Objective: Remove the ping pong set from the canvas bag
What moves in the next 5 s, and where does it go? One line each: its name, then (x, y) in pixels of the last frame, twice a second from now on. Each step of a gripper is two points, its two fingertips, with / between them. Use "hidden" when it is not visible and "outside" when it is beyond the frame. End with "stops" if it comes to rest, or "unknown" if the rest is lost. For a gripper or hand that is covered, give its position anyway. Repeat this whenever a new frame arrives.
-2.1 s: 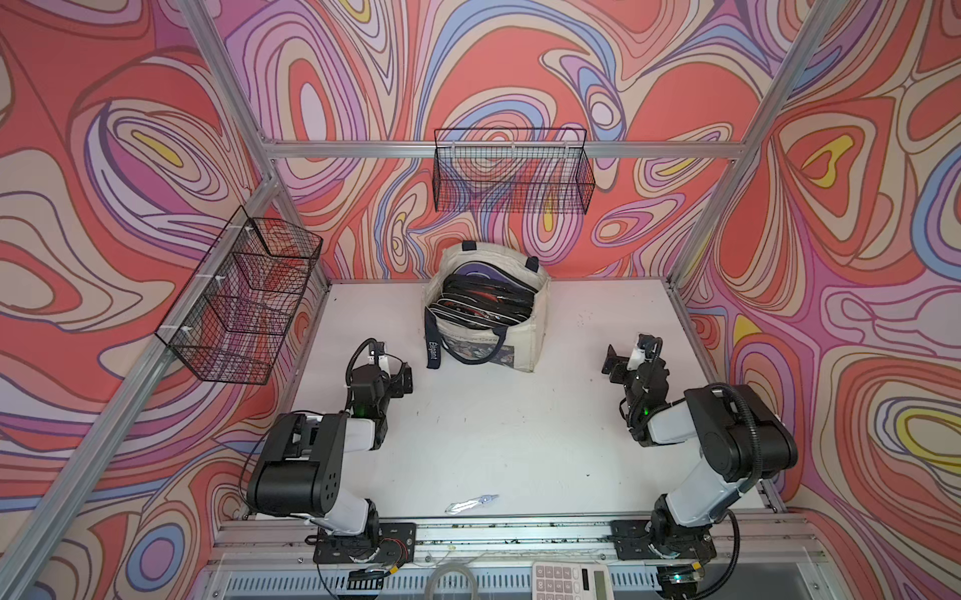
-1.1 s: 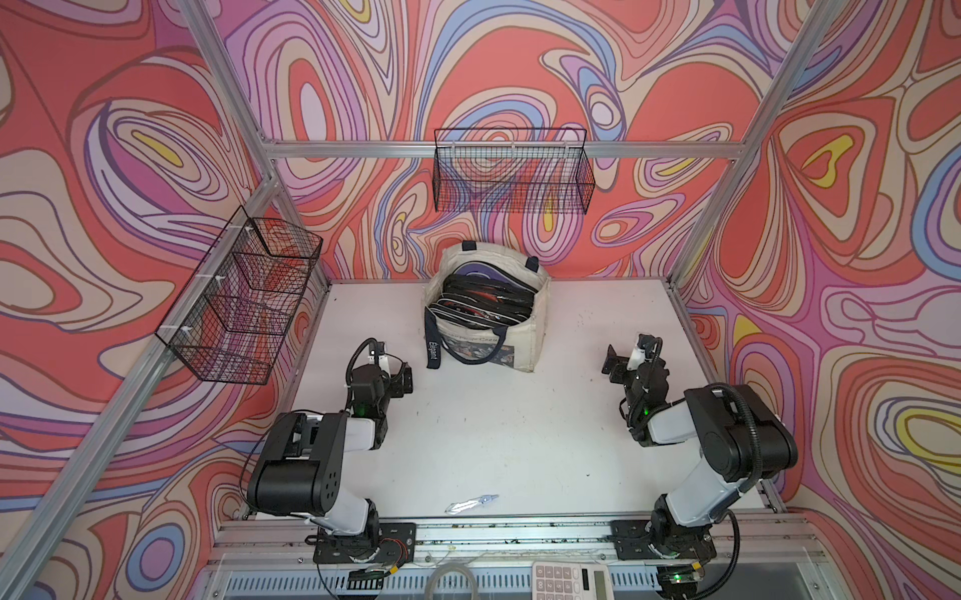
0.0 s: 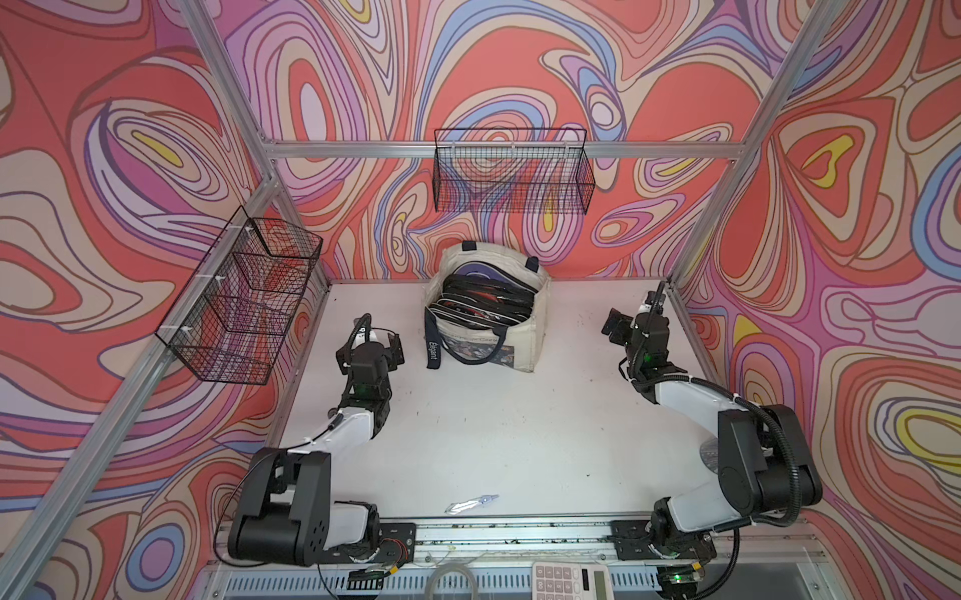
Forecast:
cream canvas bag: (486, 306) (486, 306) (486, 306) (486, 306) (486, 306) (489, 309) (478, 325) (474, 331) stops
purple paddle case: (490, 280) (490, 280) (490, 280) (490, 280) (490, 280) (493, 283) (494, 302) (494, 310) hidden hidden hidden
olive green paddle case: (473, 316) (473, 316) (473, 316) (473, 316) (473, 316) (469, 318) (446, 324) (434, 328) (429, 330) stops
red paddle set in clear case: (488, 291) (488, 291) (488, 291) (488, 291) (488, 291) (489, 294) (484, 309) (481, 316) stops
robot's left gripper: (351, 344)/(390, 337) (345, 321)/(387, 306) (371, 320)/(416, 311) (389, 330)/(429, 317) (403, 335)/(439, 316) (433, 327)/(434, 327) (410, 319)/(410, 318) (396, 316)/(425, 294) (401, 350)/(431, 331) (420, 351)/(423, 349) (421, 351)/(421, 351)
robot's right gripper: (611, 310)/(645, 321) (573, 287)/(608, 292) (545, 281)/(580, 282) (528, 266)/(560, 266) (529, 266)/(556, 267) (541, 275)/(541, 275) (529, 309)/(529, 309) (496, 330)/(519, 325) (484, 297)/(515, 287) (456, 316)/(481, 306) (485, 298)/(509, 292)

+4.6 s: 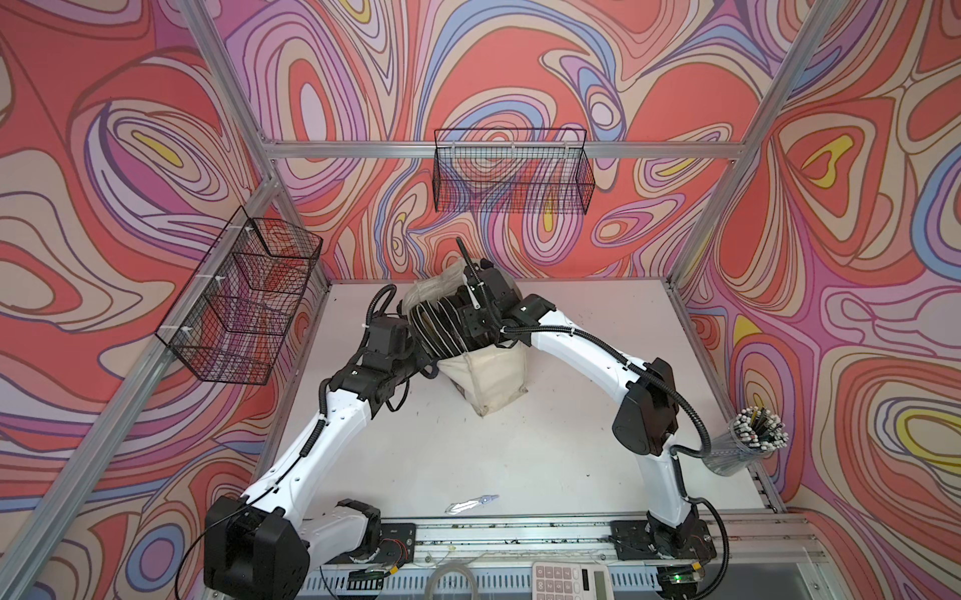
cream canvas bag: (468, 333) (468, 333) (468, 333) (468, 333) (467, 333) (466, 333) (466, 333) (464, 333) (461, 334) (453, 336) (447, 337)
purple paddle case: hidden (493, 312) (493, 312) (491, 312) (489, 310) (487, 304) (488, 288) (507, 267) (551, 258) (549, 285) (544, 308)
robot's left gripper: (421, 350)/(422, 350) (420, 352)/(421, 351) (418, 353)/(419, 352) (416, 355)/(417, 355) (415, 354)/(416, 354) (416, 352)/(417, 351) (418, 351)/(419, 350) (420, 352)/(421, 351) (404, 347)/(405, 347) (391, 352)/(391, 351) (388, 354)/(389, 354)
robot's right gripper: (462, 317)/(486, 307) (487, 297)/(508, 292) (486, 300)/(503, 297) (495, 294)/(496, 294) (491, 295)/(492, 295) (486, 289)/(487, 288) (485, 268)/(486, 268) (505, 226)/(507, 225) (567, 224)/(568, 224) (591, 272)/(592, 272) (555, 284)/(556, 284)

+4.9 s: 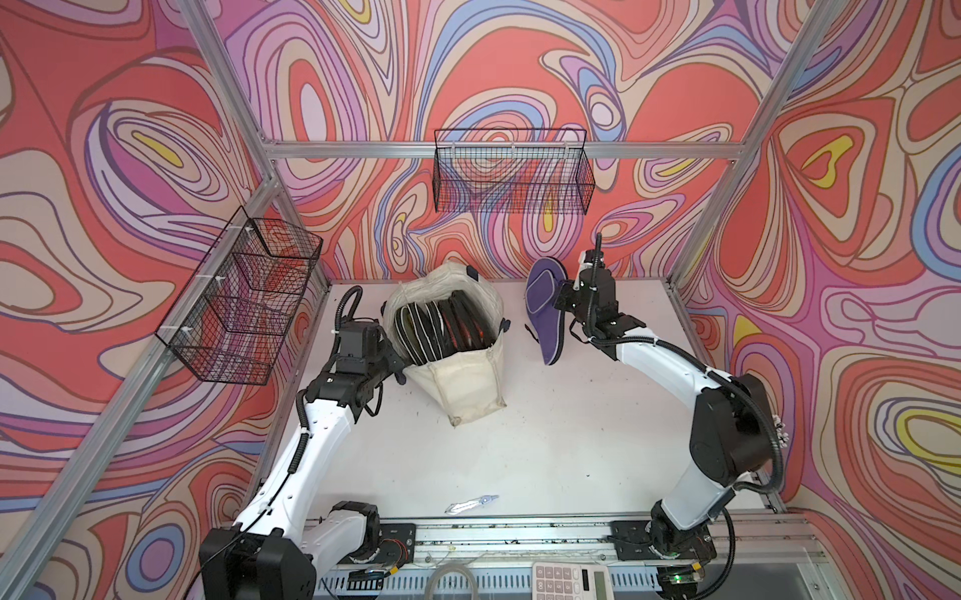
purple paddle case: (547, 307) (535, 311) (523, 314) stops
robot's right gripper: (562, 282)/(563, 282) (540, 298)/(541, 298) (541, 300)/(542, 301) (541, 302)/(542, 303) (537, 304)/(556, 315) (533, 272)/(558, 279) (451, 281)/(473, 275) (407, 334)/(423, 326) (396, 344)/(414, 332) (399, 346)/(414, 336) (404, 340)/(405, 340)

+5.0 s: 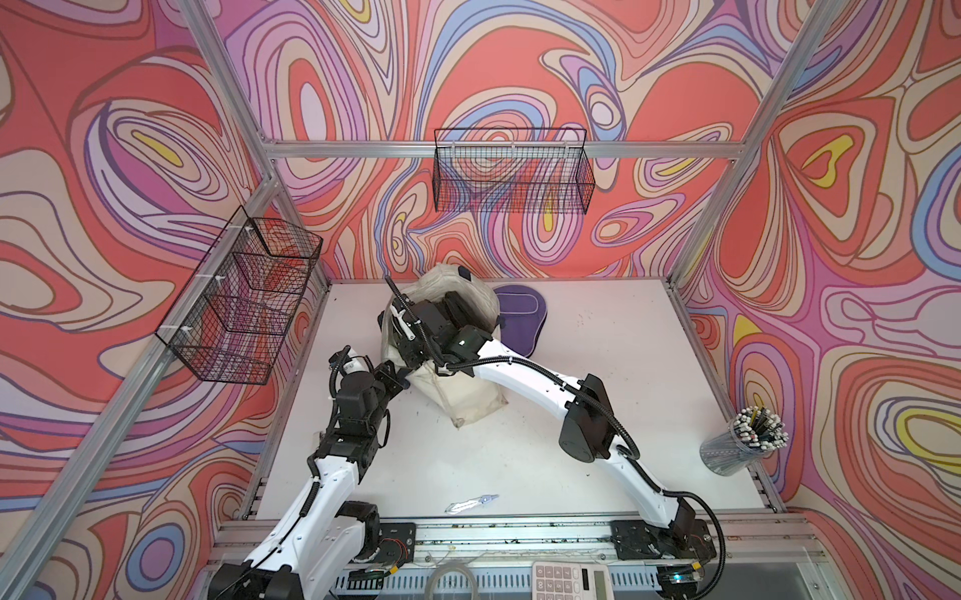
olive green paddle case: (408, 337) (410, 333) (411, 329) (417, 315) (435, 289) (459, 259) (514, 261) (548, 295) (551, 301) (540, 301) (532, 302)
robot's right gripper: (404, 340)/(405, 340) (408, 336)/(409, 336) (409, 325)/(410, 325) (410, 304)/(411, 303) (431, 244)/(433, 243) (457, 234)/(458, 234) (515, 236)/(516, 236) (548, 267)/(549, 267) (566, 271)/(567, 271) (556, 267)/(557, 267) (549, 276)/(549, 276)

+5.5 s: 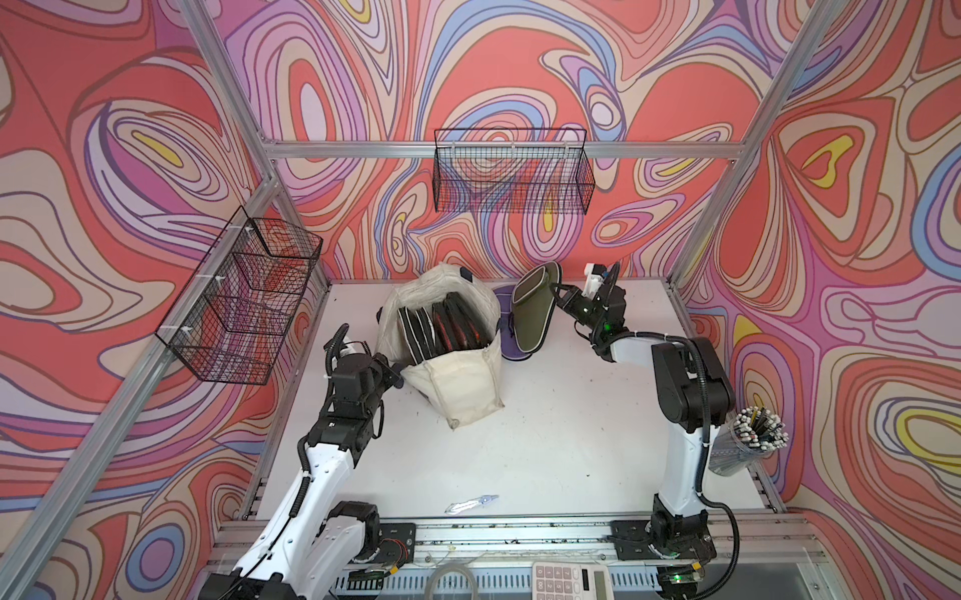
olive green paddle case: (535, 306) (537, 308) (540, 312) (543, 317) stops
robot's left gripper: (383, 357)/(383, 357) (383, 357)/(383, 357) (383, 357)/(383, 357) (382, 359)/(382, 359) (382, 360)/(382, 359) (382, 359)/(383, 358) (392, 352)/(392, 352) (403, 353)/(403, 352) (411, 351)/(412, 351) (418, 355)/(419, 354) (417, 363)/(417, 363)
robot's right gripper: (552, 284)/(552, 285) (557, 289)/(557, 289) (562, 296)/(562, 296) (566, 305)/(567, 306) (570, 316)/(571, 316) (565, 311)/(581, 323) (540, 281)/(562, 287) (454, 274)/(476, 268) (448, 312)/(469, 305) (456, 300)/(476, 295) (457, 300)/(472, 297)

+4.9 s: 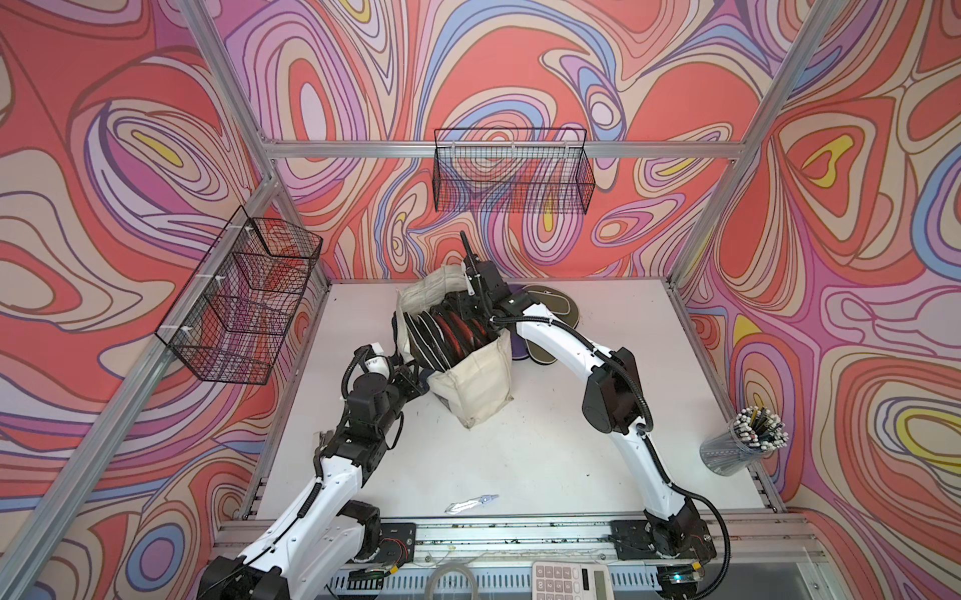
red paddle set in clear case: (473, 324) (471, 324) (469, 324) (465, 322) (464, 315) (464, 300) (467, 279) (496, 271) (540, 274) (584, 287) (579, 296)
robot's right gripper: (458, 300)/(472, 297) (454, 305)/(471, 301) (456, 305)/(456, 304) (449, 306)/(450, 306) (446, 296)/(446, 296) (448, 275)/(449, 275) (465, 238)/(465, 237) (496, 225)/(497, 225) (564, 223)/(564, 223) (602, 246)/(602, 246) (599, 258)/(599, 258)

